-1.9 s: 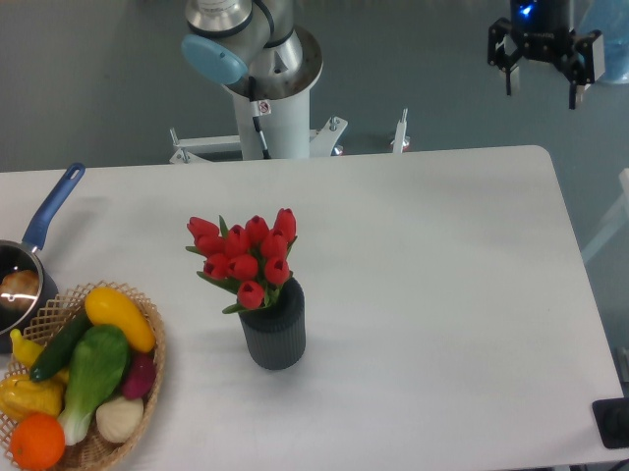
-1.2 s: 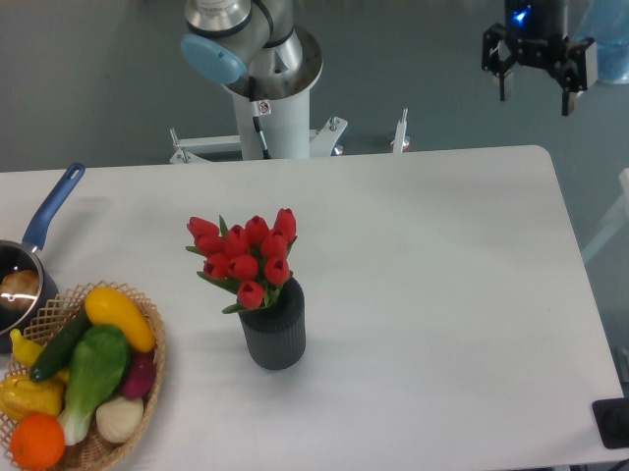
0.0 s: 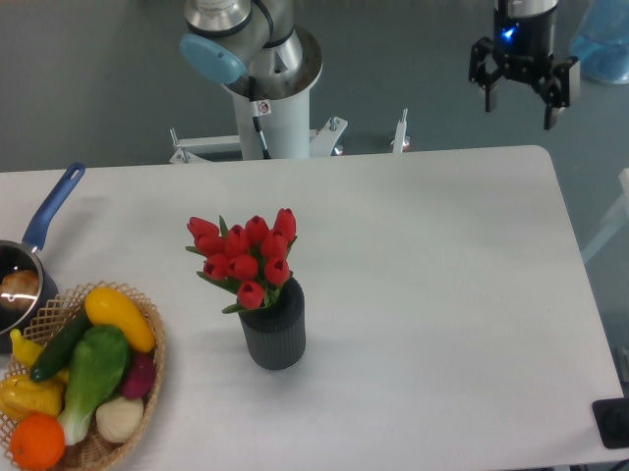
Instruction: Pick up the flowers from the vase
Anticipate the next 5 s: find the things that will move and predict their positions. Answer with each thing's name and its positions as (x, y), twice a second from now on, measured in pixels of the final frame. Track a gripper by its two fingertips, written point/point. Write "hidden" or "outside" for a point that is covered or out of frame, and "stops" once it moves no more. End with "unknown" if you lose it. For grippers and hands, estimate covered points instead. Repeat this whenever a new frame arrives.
gripper: (547, 124)/(492, 109) (529, 144)/(477, 127) (510, 157)/(460, 137) (472, 168)/(423, 148) (428, 197)/(378, 173) (380, 231)/(332, 200) (342, 259)/(302, 222) (324, 270)/(286, 231) (310, 277)/(272, 236) (296, 289)/(258, 246) (289, 299)/(251, 256)

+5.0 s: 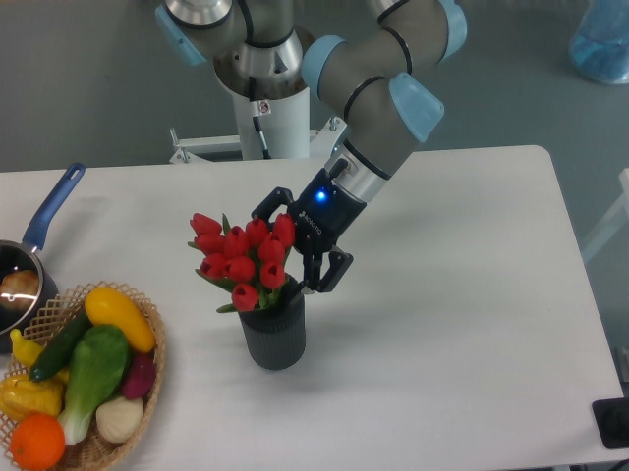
red tulip bouquet: (246, 266) (247, 266) (247, 265) (247, 266) (247, 266) (248, 267) (252, 269) (256, 269) (252, 268) (248, 264) (245, 253)
gripper: (289, 299)/(251, 256) (291, 304)/(253, 260) (296, 308)/(257, 264) (296, 305)/(256, 260) (290, 304)/(253, 263) (282, 303)/(253, 269) (278, 300)/(260, 279) (281, 300)/(262, 279) (280, 297)/(261, 276) (276, 289)/(259, 270) (271, 280)/(253, 261)

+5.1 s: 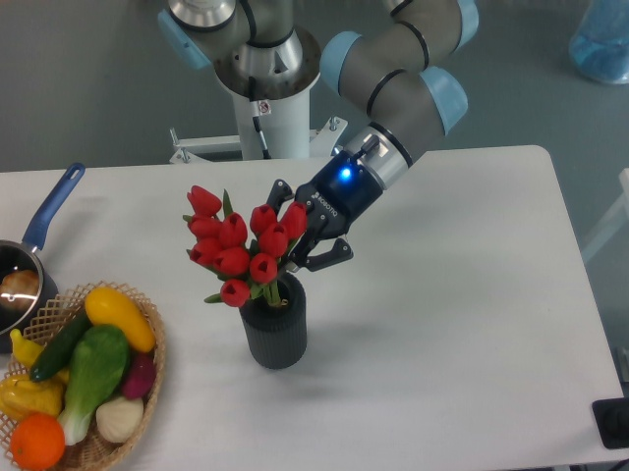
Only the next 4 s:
red tulip bouquet: (245, 251) (244, 242) (236, 224) (240, 203) (253, 179) (266, 154) (363, 163) (437, 177) (458, 188)
gripper: (271, 279)/(253, 260) (273, 269)/(254, 249) (268, 255)/(248, 235) (256, 229)/(235, 208) (250, 200)/(228, 179) (281, 179)/(256, 159) (392, 183)/(364, 167) (466, 195)/(437, 182) (481, 211)/(453, 198)

